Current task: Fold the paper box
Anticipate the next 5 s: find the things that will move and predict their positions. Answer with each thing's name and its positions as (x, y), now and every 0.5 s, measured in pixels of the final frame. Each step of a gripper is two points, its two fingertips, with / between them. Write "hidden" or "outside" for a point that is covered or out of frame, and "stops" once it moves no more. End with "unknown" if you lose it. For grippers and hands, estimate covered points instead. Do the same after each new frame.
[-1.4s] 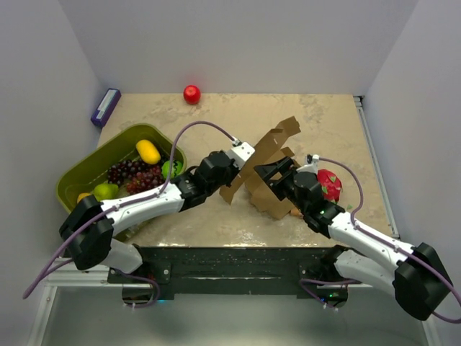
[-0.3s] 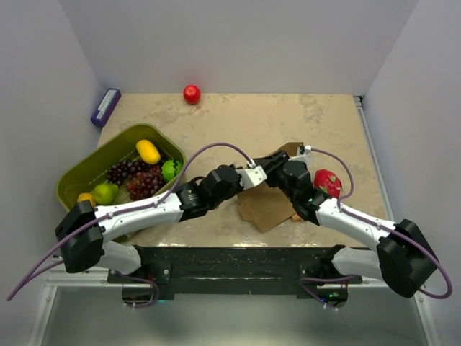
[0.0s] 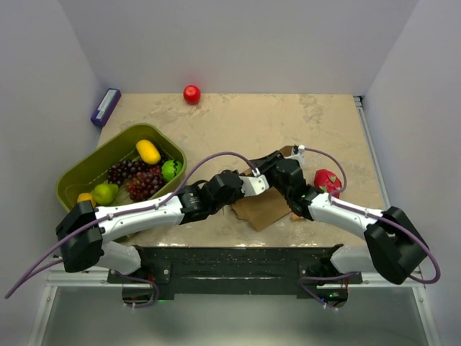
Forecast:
brown cardboard box: (266, 190) (264, 187) (263, 183) (261, 181) (265, 188) (265, 189) (262, 188) (253, 185) (255, 185) stops
robot's left gripper: (234, 180)/(234, 180) (226, 167)/(239, 188) (208, 180)/(229, 193) (203, 188)/(225, 199) (223, 185)/(223, 185) (224, 186)/(224, 186) (220, 181)/(220, 181) (209, 176)/(209, 176) (213, 184)/(213, 184) stops
robot's right gripper: (248, 162)/(253, 168) (248, 165)/(249, 166) (251, 158)/(251, 158) (252, 161)/(252, 161) (257, 160)/(259, 164) (263, 154)/(270, 168) (265, 157)/(275, 174) (255, 163)/(266, 178) (254, 158)/(265, 173) (264, 152)/(273, 167) (263, 150)/(264, 151)

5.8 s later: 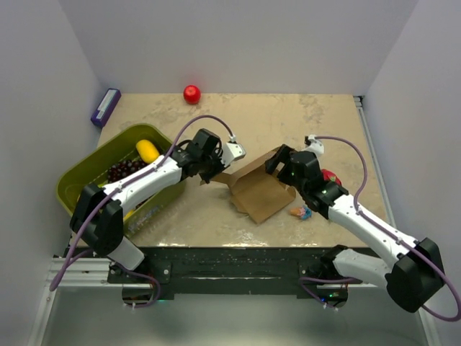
brown cardboard box: (259, 186) (258, 186) (255, 183) (253, 183) (256, 189) (259, 191) (259, 192) (259, 192) (259, 193) (260, 194) (261, 195)
robot's left gripper: (216, 174)/(216, 174) (215, 174)/(215, 174) (213, 172)/(213, 172) (215, 170)/(215, 170) (221, 178)/(221, 178) (221, 178)/(221, 178) (220, 177)/(220, 177) (220, 178)/(220, 178) (213, 165)/(224, 179) (227, 171)/(240, 182) (232, 203)/(240, 209)
robot's right gripper: (267, 162)/(286, 171) (285, 183)/(304, 191) (288, 192)/(290, 193) (279, 204)/(279, 204) (269, 196)/(287, 203) (263, 160)/(279, 175) (266, 153)/(272, 169) (271, 163)/(273, 167) (271, 163)/(271, 163) (271, 163)/(271, 163) (274, 165)/(274, 165)

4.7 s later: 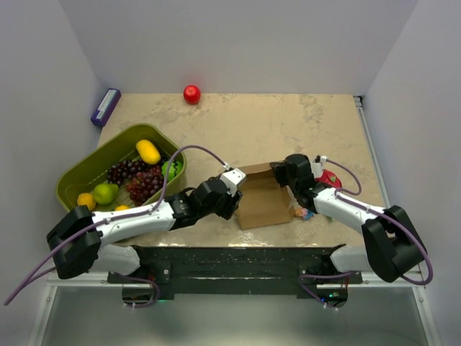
brown cardboard box: (261, 194) (262, 197) (264, 197) (265, 198) (266, 199) (267, 200) (267, 204) stops
robot's left gripper: (228, 198)/(238, 206) (234, 205)/(241, 210) (232, 211)/(235, 213) (219, 193)/(236, 202) (208, 189)/(221, 195) (226, 188)/(226, 188) (235, 193)/(235, 193) (220, 174)/(233, 179) (226, 171)/(245, 177) (236, 174)/(252, 177) (236, 179)/(251, 181)
robot's right gripper: (272, 164)/(272, 164) (275, 166)/(275, 166) (276, 166)/(276, 166) (278, 167)/(278, 167) (279, 167)/(279, 167) (279, 167)/(279, 167) (278, 170)/(278, 170) stops

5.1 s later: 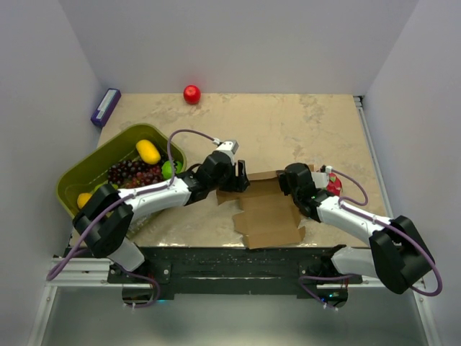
brown cardboard box: (268, 207) (272, 211) (274, 212) (273, 211) (274, 212) (274, 211) (273, 209) (266, 201) (258, 196) (262, 199) (264, 199)
robot's left gripper: (233, 181)/(249, 183) (240, 184)/(253, 186) (238, 187)/(253, 191) (238, 189)/(248, 192) (242, 189)/(254, 194) (212, 188)/(234, 196) (216, 195)/(225, 198) (225, 179)/(225, 179) (227, 182)/(227, 182) (234, 193)/(234, 193) (230, 205)/(241, 209)

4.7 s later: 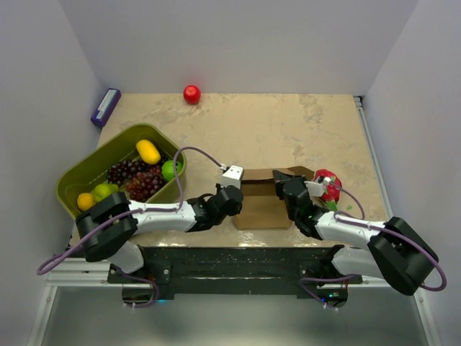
brown cardboard box: (264, 197) (264, 201) (264, 201) (264, 201) (264, 202) (264, 202) (264, 202) (264, 203) (263, 204) (261, 205) (254, 205)
robot's left gripper: (237, 198)/(238, 198) (225, 201)/(243, 209) (204, 183)/(225, 192) (200, 188)/(220, 196) (214, 186)/(232, 195) (226, 184)/(240, 193) (228, 181)/(240, 189) (232, 184)/(242, 190) (236, 184)/(240, 187) (236, 183)/(237, 184) (226, 184)/(227, 184)
robot's right gripper: (274, 172)/(274, 172) (276, 173)/(276, 173) (276, 174)/(276, 174) (276, 174)/(276, 174) (276, 174)/(276, 174) (276, 174)/(276, 174) (277, 175)/(277, 175) (278, 176)/(278, 176) (278, 177)/(278, 177) (279, 178)/(279, 178) (282, 181)/(292, 194)

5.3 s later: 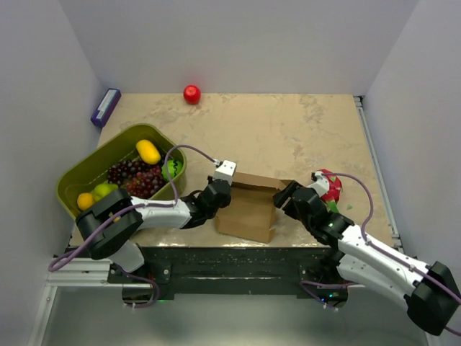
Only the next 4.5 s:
brown cardboard box: (249, 206) (249, 206) (243, 207) (238, 209) (236, 212) (234, 213) (233, 212) (231, 211) (235, 207) (240, 204)
robot's left gripper: (225, 185)/(226, 186) (224, 186)/(225, 186) (221, 185)/(222, 185) (216, 184)/(217, 184) (217, 188)/(218, 189) (215, 188)/(216, 189) (213, 188)/(214, 188) (211, 183)/(212, 184) (216, 187)/(218, 187) (214, 186)/(231, 192)
robot's right gripper: (275, 196)/(288, 204) (271, 210)/(283, 214) (274, 209)/(278, 211) (277, 201)/(298, 208) (278, 201)/(300, 207) (279, 198)/(299, 203) (280, 203)/(284, 204) (280, 205)/(280, 205) (283, 206)/(283, 206) (277, 191)/(291, 192)

